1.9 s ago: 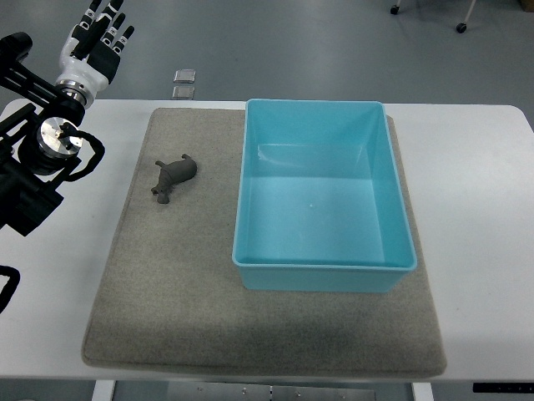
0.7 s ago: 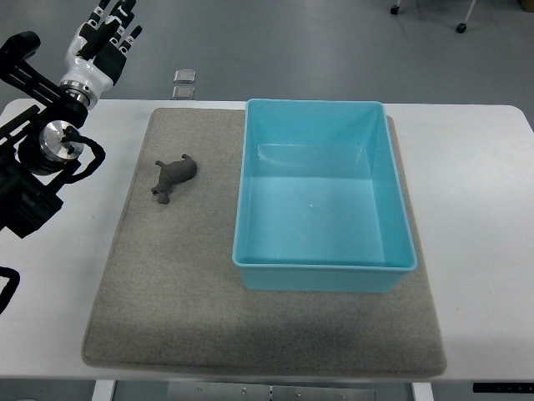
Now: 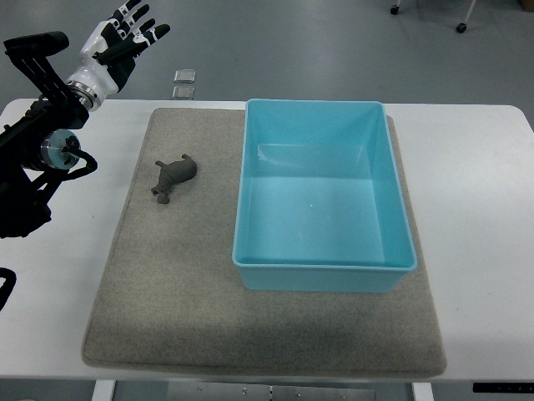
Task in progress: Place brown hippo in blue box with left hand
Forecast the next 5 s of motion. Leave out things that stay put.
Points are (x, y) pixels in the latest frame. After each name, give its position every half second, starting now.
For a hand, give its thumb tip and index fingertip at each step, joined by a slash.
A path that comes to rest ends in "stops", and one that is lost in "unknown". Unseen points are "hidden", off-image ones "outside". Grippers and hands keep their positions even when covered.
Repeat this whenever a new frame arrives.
black and white robot hand: (169, 28)/(139, 0) (168, 44)/(140, 10) (163, 57)/(139, 11) (159, 70)/(138, 12) (156, 105)/(144, 44) (153, 144)/(152, 81) (157, 177)/(164, 114) (173, 184)/(179, 125) (175, 188)/(181, 132) (175, 190)/(181, 142) (174, 187)/(180, 153)

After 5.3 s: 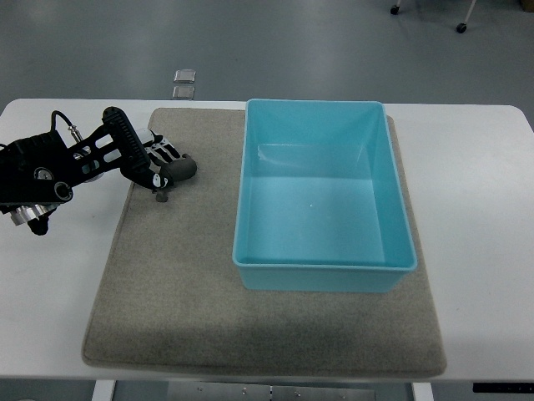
brown toy hippo: (174, 174) (177, 173) (191, 133) (205, 92) (264, 74) (317, 142) (325, 180) (325, 201) stops
black and white robot hand: (173, 184)/(180, 158) (175, 181)/(182, 159) (186, 142)/(195, 118) (198, 104)/(208, 76) (253, 85)/(269, 56) (306, 150)/(326, 127) (318, 185)/(340, 154) (325, 191)/(346, 147) (326, 124)/(336, 64) (263, 30)/(239, 0) (176, 5)/(147, 0)

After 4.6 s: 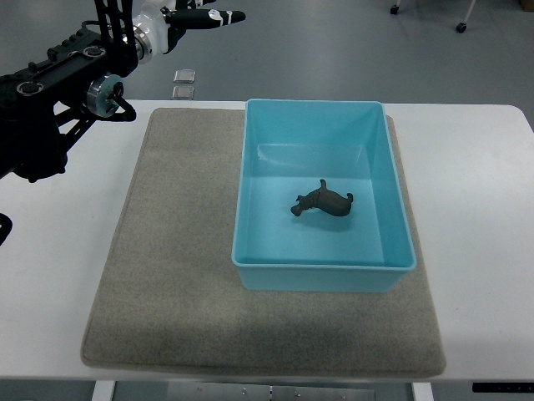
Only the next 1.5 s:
black and white robot hand: (245, 16)/(219, 0) (159, 3)/(130, 0) (133, 5)/(109, 0) (142, 21)/(122, 16)

